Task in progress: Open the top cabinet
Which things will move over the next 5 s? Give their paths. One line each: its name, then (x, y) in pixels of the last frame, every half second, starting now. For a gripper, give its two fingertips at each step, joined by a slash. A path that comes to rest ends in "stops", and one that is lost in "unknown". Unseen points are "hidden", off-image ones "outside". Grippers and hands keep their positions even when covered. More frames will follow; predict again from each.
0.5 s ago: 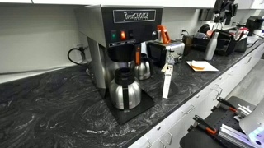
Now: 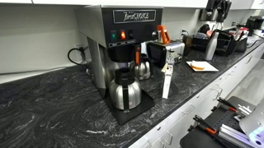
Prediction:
black robot gripper: (209, 14)/(219, 17) (204, 10)/(214, 13) (199, 7)/(209, 8) outside outside outside outside outside outside outside outside

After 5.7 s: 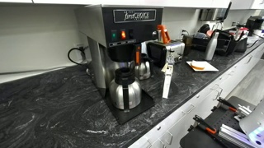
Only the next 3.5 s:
white cabinet door: (153, 3) (153, 3) (153, 3) (153, 3) (153, 3) (160, 3) (162, 3) (163, 3)

